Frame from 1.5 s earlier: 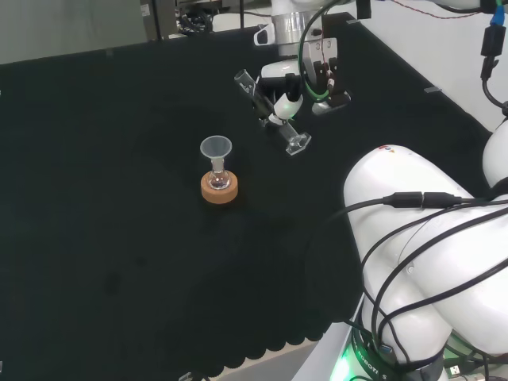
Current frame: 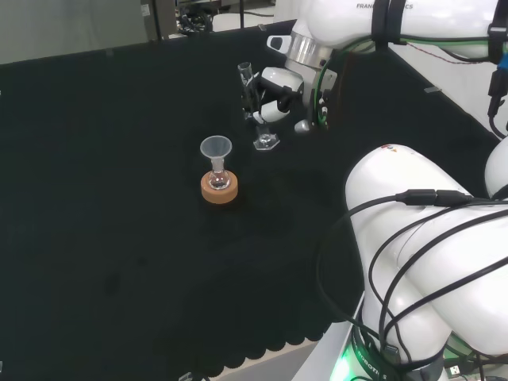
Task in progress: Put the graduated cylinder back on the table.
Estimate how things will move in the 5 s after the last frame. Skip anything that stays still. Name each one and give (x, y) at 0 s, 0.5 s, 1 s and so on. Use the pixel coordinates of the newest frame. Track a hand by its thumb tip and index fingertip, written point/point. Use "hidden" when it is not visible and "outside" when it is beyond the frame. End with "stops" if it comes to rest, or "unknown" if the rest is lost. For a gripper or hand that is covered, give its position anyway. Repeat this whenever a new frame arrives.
glass graduated cylinder: (256, 110) (256, 112) (256, 114) (260, 116) (260, 119) stops
robot hand: (249, 115)/(246, 92) (249, 119)/(246, 95) (249, 122)/(248, 98) (253, 123)/(251, 102) (252, 125)/(250, 105) (250, 127)/(248, 107) (248, 127)/(246, 107) (248, 127)/(246, 107) (248, 127)/(245, 107) (247, 125)/(243, 106) (246, 120)/(242, 102)

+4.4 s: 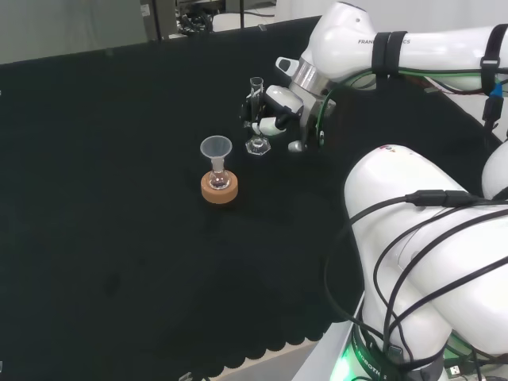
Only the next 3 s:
robot hand: (248, 125)/(244, 106) (245, 121)/(241, 104) (248, 116)/(243, 93) (255, 109)/(251, 76) (270, 94)/(269, 56) (287, 66)/(286, 23) (297, 48)/(294, 2)

